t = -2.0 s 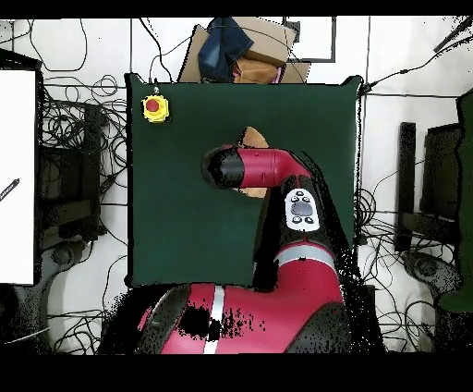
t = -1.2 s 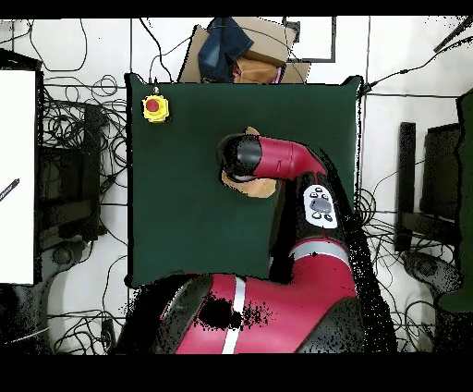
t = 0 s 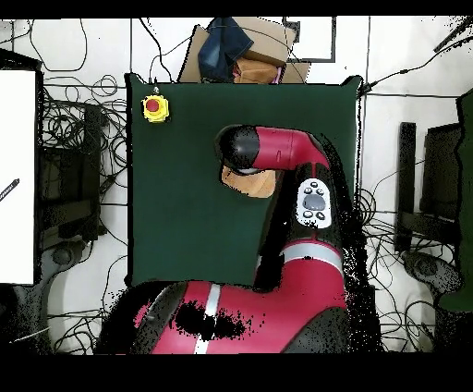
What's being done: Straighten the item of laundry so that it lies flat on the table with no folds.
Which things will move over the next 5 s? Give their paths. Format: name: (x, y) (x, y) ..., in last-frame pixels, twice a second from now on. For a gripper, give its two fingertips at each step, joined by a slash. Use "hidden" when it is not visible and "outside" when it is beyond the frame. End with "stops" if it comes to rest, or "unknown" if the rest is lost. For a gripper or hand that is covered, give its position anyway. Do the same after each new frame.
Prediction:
gripper: (247, 149)/(261, 148) (238, 145)/(252, 142) (244, 152)/(257, 149) (242, 157)/(255, 155) (230, 152)/(243, 149) (231, 151)/(244, 148) (233, 155)/(246, 152) (240, 159)/(253, 155) (243, 160)/(255, 156) (235, 160)/(247, 155) (232, 159)/(245, 154)

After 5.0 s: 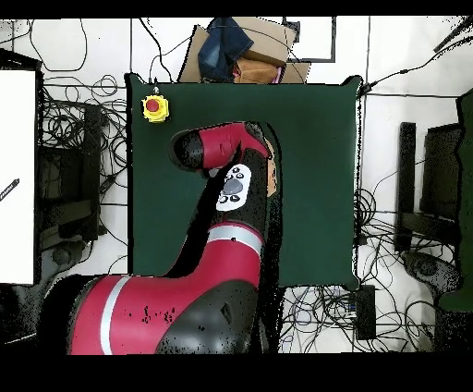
gripper: (232, 159)/(245, 155) (232, 159)/(244, 155) (232, 166)/(243, 161) (236, 170)/(247, 166) (240, 169)/(251, 164) (240, 169)/(251, 164) (240, 169)/(251, 164) (240, 169)/(251, 164) (240, 169)/(251, 164) (245, 167)/(245, 167) (245, 167)/(245, 167)

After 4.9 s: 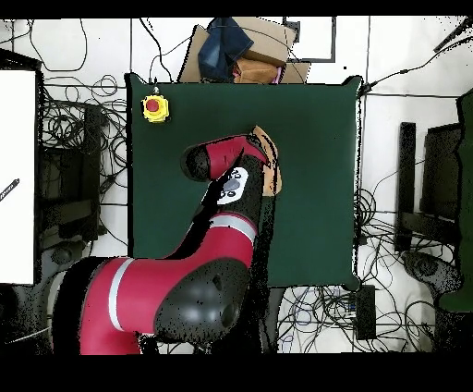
tan towel: (257, 163) (258, 162) (261, 152) (268, 140) (266, 134) (258, 135) (252, 140) (249, 146) stops
gripper: (245, 167)/(245, 167) (246, 166)/(246, 166) (256, 156)/(256, 156) (273, 142)/(274, 142) (273, 136)/(273, 136) (266, 135)/(266, 135) (259, 142)/(259, 142) (256, 147)/(257, 147) stops

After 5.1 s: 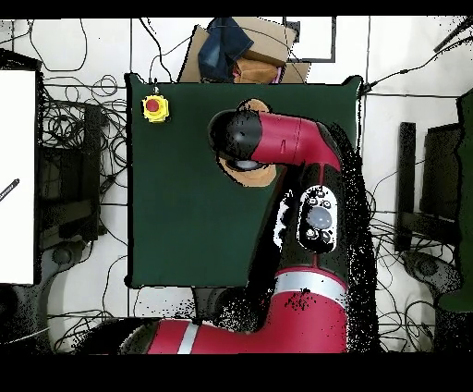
gripper: (256, 146)/(256, 146) (255, 148)/(256, 148) (255, 148)/(255, 148) (248, 148)/(263, 148) (248, 145)/(264, 145) (247, 145)/(263, 145) (248, 138)/(263, 137) (245, 142)/(260, 141) (244, 147)/(258, 147) stops

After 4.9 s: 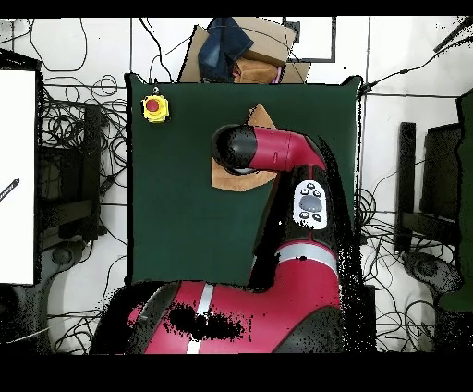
gripper: (243, 148)/(257, 148) (242, 143)/(256, 143) (238, 140)/(252, 139) (233, 139)/(247, 138) (230, 130)/(244, 129) (228, 121)/(242, 120) (227, 130)/(241, 129) (228, 142)/(240, 140) (230, 145)/(243, 142) (232, 141)/(245, 138) (232, 141)/(245, 138)

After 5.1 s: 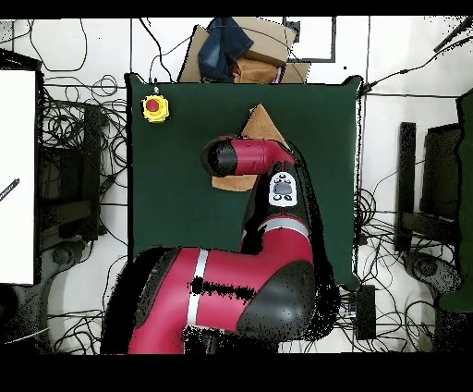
gripper: (232, 143)/(244, 140) (236, 150)/(248, 148) (245, 150)/(246, 150) (246, 149)/(247, 149) (256, 156)/(259, 156) (255, 158)/(268, 157) (256, 153)/(270, 152) (256, 153)/(270, 151) (248, 155)/(261, 153) (244, 157)/(256, 155) (249, 158)/(249, 158)

